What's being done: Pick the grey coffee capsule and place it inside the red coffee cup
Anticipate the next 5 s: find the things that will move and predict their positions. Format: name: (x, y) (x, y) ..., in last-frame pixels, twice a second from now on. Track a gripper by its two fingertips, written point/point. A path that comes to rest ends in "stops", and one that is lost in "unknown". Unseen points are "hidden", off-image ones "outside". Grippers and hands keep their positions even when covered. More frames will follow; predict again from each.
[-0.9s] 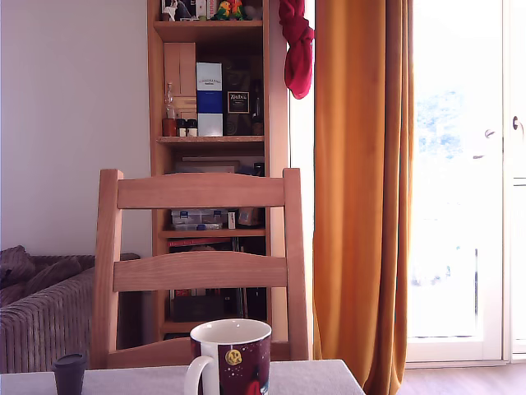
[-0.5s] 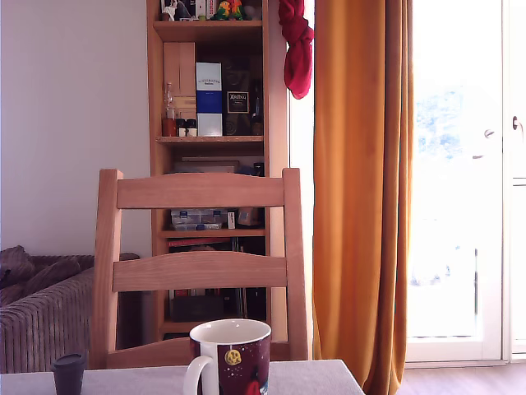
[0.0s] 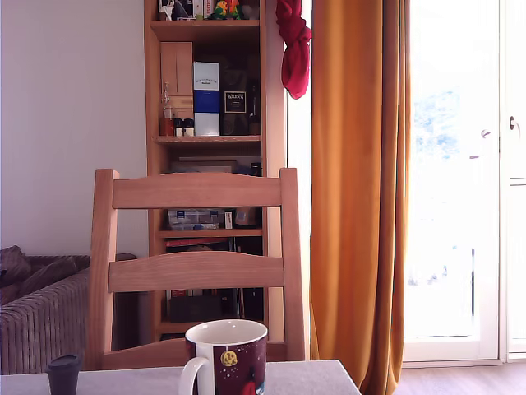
grey coffee capsule: (63, 377) (61, 377) (60, 378) (60, 378) (57, 378) (55, 379) (55, 379) (55, 379) (54, 379) (76, 374) (155, 285)
gripper: outside outside outside/(35, 251) (19, 319)/(68, 302) (25, 346)/(81, 336) (33, 355)/(90, 345) (34, 376)/(91, 367) outside/(85, 385) (45, 390)/(78, 384) (74, 383)/(99, 373) (152, 272)/(172, 258)

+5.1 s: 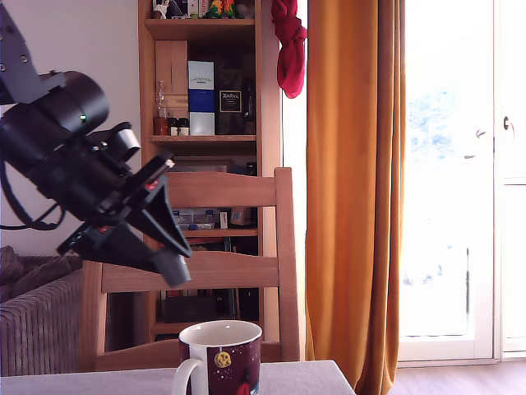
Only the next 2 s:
grey coffee capsule: (171, 267) (192, 280) (201, 306) hidden hidden
gripper: (169, 273)/(189, 257) (196, 283)/(218, 272) (196, 306)/(220, 294) (197, 308)/(225, 295) (125, 225)/(127, 225)

